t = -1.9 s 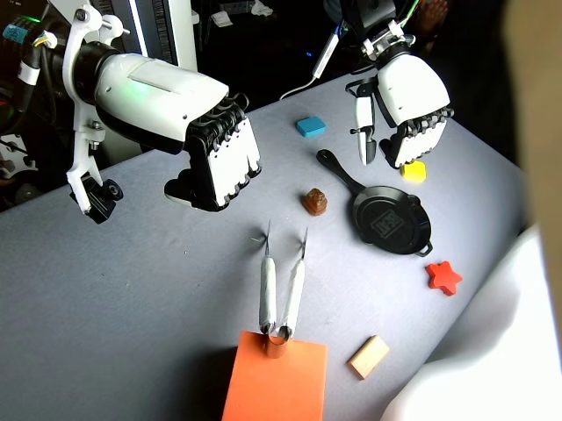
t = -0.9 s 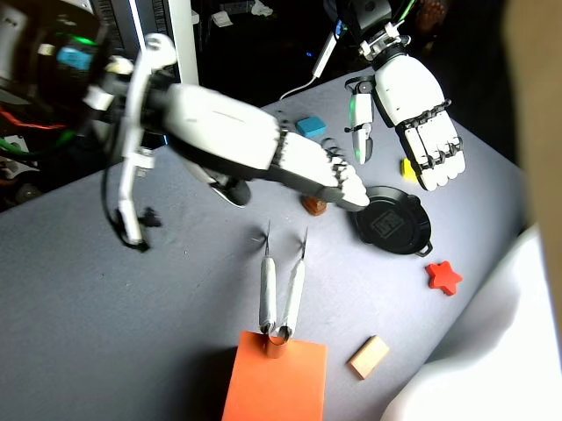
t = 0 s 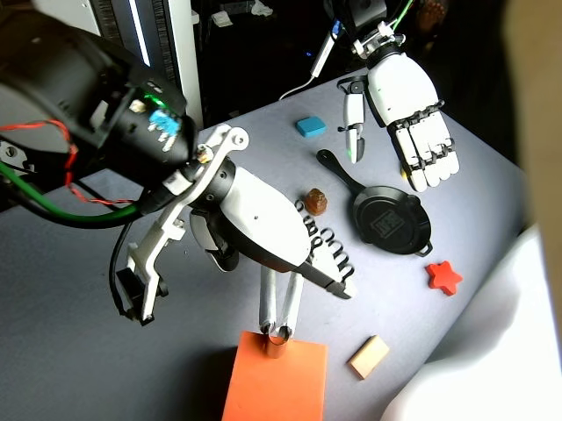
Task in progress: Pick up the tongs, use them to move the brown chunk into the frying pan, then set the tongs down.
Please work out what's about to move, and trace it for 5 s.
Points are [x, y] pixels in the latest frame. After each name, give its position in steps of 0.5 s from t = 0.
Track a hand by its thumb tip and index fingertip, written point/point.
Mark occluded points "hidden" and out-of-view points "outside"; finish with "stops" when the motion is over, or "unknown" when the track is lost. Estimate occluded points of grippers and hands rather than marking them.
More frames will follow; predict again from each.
white and metal tongs: [281, 294] [281, 294] [281, 294] [281, 294] [281, 294] [281, 294] [276, 294] [276, 282] [276, 247] [273, 213] [280, 186]
left robot hand: [228, 267]/[341, 267] [233, 282]/[334, 292] [239, 295]/[334, 309] [243, 302]/[335, 315] [244, 303]/[335, 316] [250, 303]/[333, 316] [255, 302]/[309, 307] [254, 295]/[300, 298] [256, 262]/[297, 268] [255, 225]/[291, 239] [265, 198]/[298, 213]
right robot hand: [354, 161]/[420, 189] [357, 163]/[424, 189] [358, 163]/[425, 189] [357, 162]/[425, 190] [363, 163]/[430, 190] [369, 165]/[436, 190] [369, 165]/[436, 190] [373, 164]/[442, 188] [379, 163]/[449, 185] stops

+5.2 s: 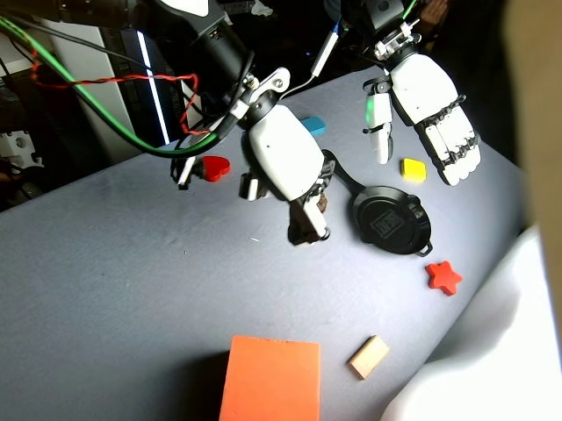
white and metal tongs: [286, 178] [294, 181] [290, 194] [287, 201] [285, 207] [286, 206] [286, 205] [285, 207] [290, 204] [313, 190] [348, 193]
brown chunk: [314, 202] hidden [314, 202] [314, 202] [314, 202] [314, 202] hidden hidden hidden [355, 204] [388, 206]
left robot hand: [272, 190]/[305, 203] [279, 192]/[313, 206] [275, 203]/[307, 217] [273, 209]/[304, 224] [272, 215]/[302, 230] [274, 214]/[301, 228] [275, 212]/[296, 225] [276, 211]/[290, 224] [279, 208]/[292, 222] [299, 193]/[308, 215] [334, 196]/[342, 217]
right robot hand: [384, 162]/[453, 183] [391, 162]/[469, 182] [403, 163]/[486, 184] [406, 163]/[490, 185] stops

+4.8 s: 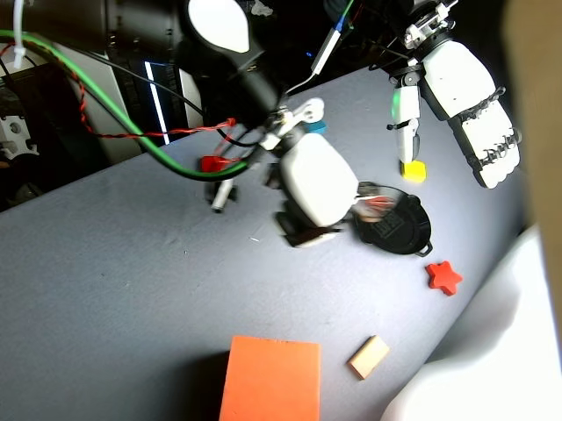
white and metal tongs: [333, 189] [371, 198] [368, 204] [364, 210] [367, 209] [326, 215] [292, 218] [292, 214] [269, 225] [264, 231] [261, 234]
brown chunk: [377, 204] [405, 209] hidden hidden hidden [388, 219] stops
left robot hand: [317, 193]/[325, 214] [359, 200]/[367, 221] [357, 206]/[368, 226] [355, 212]/[368, 231] [358, 211]/[373, 231] [316, 215]/[341, 236] [282, 215]/[313, 237] [281, 212]/[313, 232] [259, 223]/[292, 246] [245, 227]/[291, 247] [237, 230]/[290, 247]
right robot hand: [407, 162]/[491, 186] [411, 162]/[496, 185] [414, 161]/[502, 184] [417, 160]/[508, 182] [418, 160]/[509, 182] [418, 160]/[507, 183] [411, 163]/[493, 187] [386, 166]/[458, 194] [356, 170]/[419, 204] [336, 171]/[399, 208] [325, 171]/[386, 210]

